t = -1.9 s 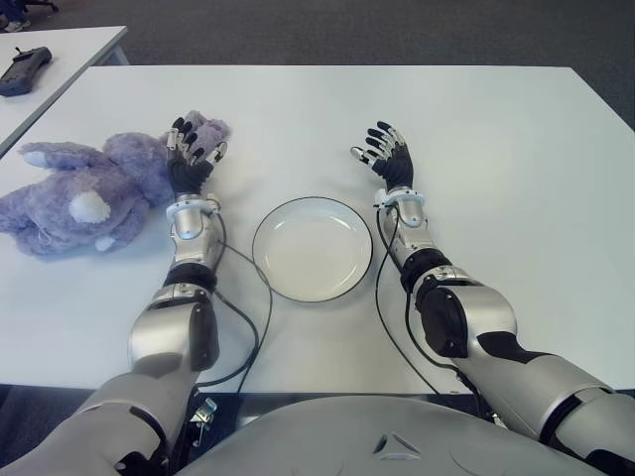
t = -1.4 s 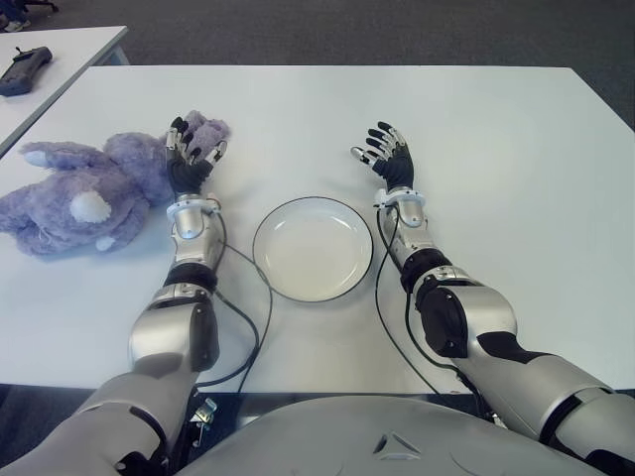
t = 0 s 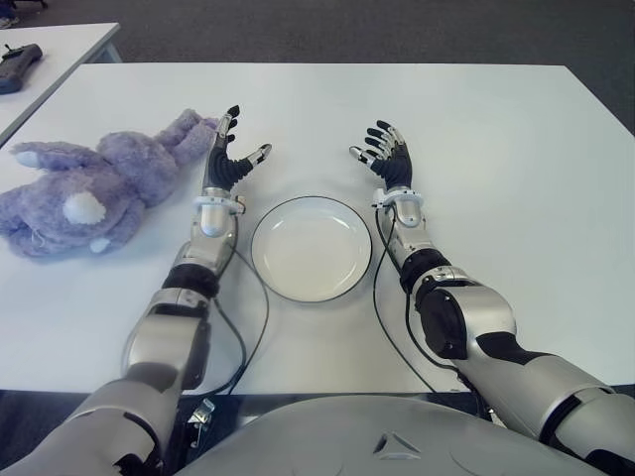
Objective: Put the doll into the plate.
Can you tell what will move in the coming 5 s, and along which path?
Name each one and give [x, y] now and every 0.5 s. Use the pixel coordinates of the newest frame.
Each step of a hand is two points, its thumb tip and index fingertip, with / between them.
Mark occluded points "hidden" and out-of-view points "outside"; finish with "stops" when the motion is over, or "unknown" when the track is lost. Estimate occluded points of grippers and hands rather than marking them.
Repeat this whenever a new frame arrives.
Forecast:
purple plush rabbit doll: [94, 187] [85, 192] stops
left robot hand: [269, 146]/[237, 106] [258, 148]/[232, 105] [226, 126]/[201, 76] [212, 121]/[188, 70] [222, 122]/[201, 70] [228, 130]/[213, 79] [234, 138]/[225, 87] [240, 147]/[237, 95] [197, 128]/[186, 65] [153, 123]/[129, 52] [115, 140]/[78, 69]

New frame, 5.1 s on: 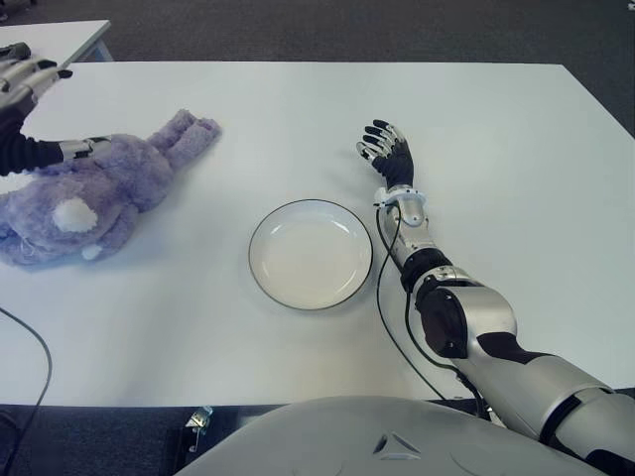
purple plush rabbit doll: [85, 192] [85, 192] [85, 192] [115, 181] [138, 172] [148, 165] [156, 160] [178, 153] [214, 143] [239, 140] [258, 140]
left robot hand: [111, 144]/[71, 73] [113, 184]/[74, 126] [125, 203]/[93, 151] [148, 192]/[120, 147] [164, 184]/[136, 140] [173, 175]/[142, 133] [180, 169]/[149, 128] [204, 159]/[172, 122] [241, 145]/[211, 112] [263, 139]/[237, 109] [279, 139]/[255, 108]
right robot hand: [357, 145]/[373, 122] [359, 145]/[373, 122] [361, 146]/[375, 122] [365, 146]/[376, 122] [368, 147]/[377, 122] [370, 148]/[379, 122] [370, 149]/[379, 123] [372, 150]/[380, 125] [372, 153]/[380, 127] [374, 154]/[381, 128] [376, 154]/[386, 126]

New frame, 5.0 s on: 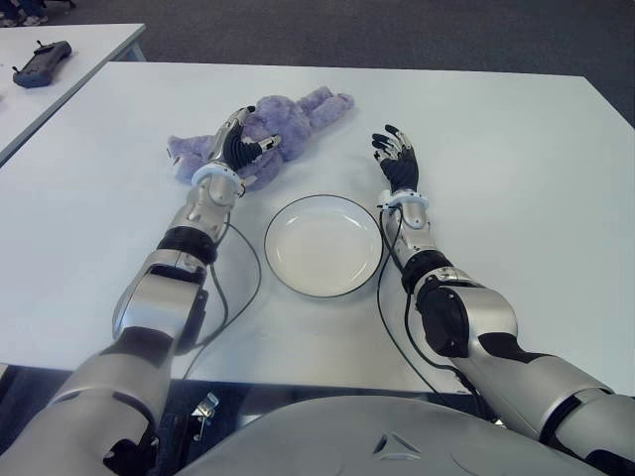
purple plush rabbit doll: [258, 140] [265, 141] [266, 142] [267, 142] [267, 142] [272, 144] [281, 147] [291, 149] [301, 151] stops
left robot hand: [279, 139]/[255, 108] [285, 143]/[261, 110] [271, 144]/[266, 123] [266, 144]/[269, 131] [265, 146]/[270, 135] [269, 149]/[274, 140] [276, 151]/[282, 143] [285, 153]/[291, 145] [294, 154]/[301, 148] [291, 152]/[298, 146] [288, 151]/[295, 144]

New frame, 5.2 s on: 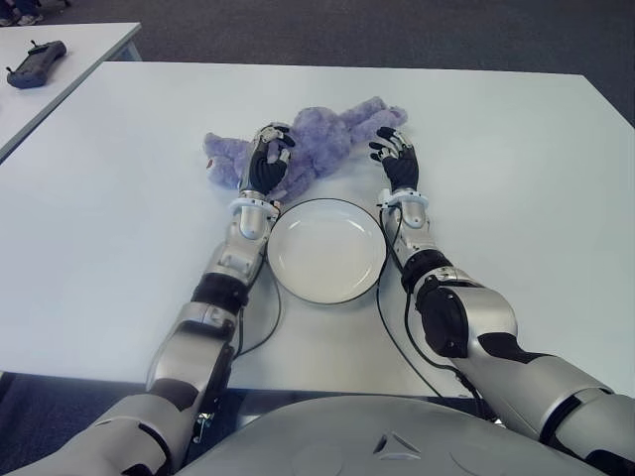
purple plush rabbit doll: [298, 150] [291, 149] [286, 149] [277, 149] [264, 149] [252, 148] [244, 148] stops
left robot hand: [287, 151]/[294, 144] [279, 148]/[286, 142] [273, 146]/[280, 140] [265, 142]/[272, 137] [254, 141]/[261, 136] [242, 137]/[249, 131] [233, 132]/[241, 126] [233, 128]/[240, 123] [236, 118]/[244, 113] [240, 109]/[249, 101] [239, 105]/[250, 95]

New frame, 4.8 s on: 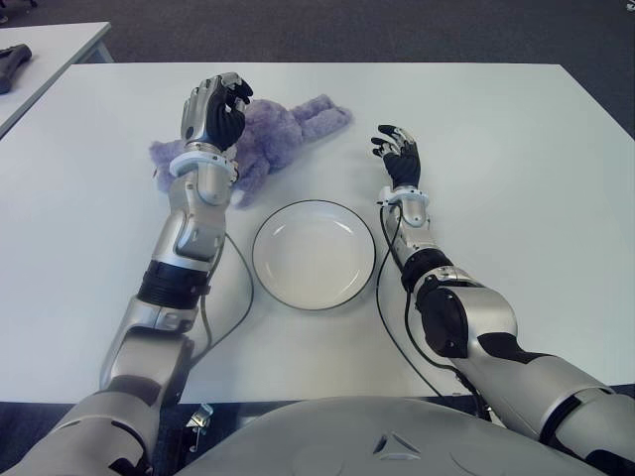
purple plush rabbit doll: [244, 148] [244, 148] [244, 148] [244, 148] [244, 148] [247, 146] [249, 135] [248, 121] [245, 117] stops
left robot hand: [241, 104]/[251, 94] [235, 107]/[247, 96] [232, 131]/[226, 103] [221, 162]/[203, 116] [213, 178]/[196, 133] [221, 182]/[205, 142] [234, 172]/[213, 132] [245, 156]/[218, 114] [245, 153]/[220, 111] [241, 155]/[217, 113] [240, 155]/[215, 112]

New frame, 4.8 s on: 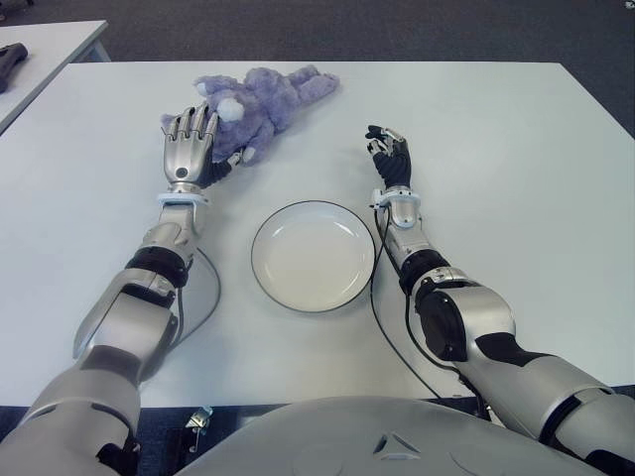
left robot hand: [240, 155]/[215, 113] [241, 155]/[215, 112] [252, 165]/[229, 124] [268, 212]/[250, 169] [283, 258]/[269, 212] [280, 270]/[267, 218] [269, 253]/[255, 200] [223, 200]/[196, 149] [167, 136]/[126, 89] [130, 76]/[82, 38] [112, 30]/[64, 0]

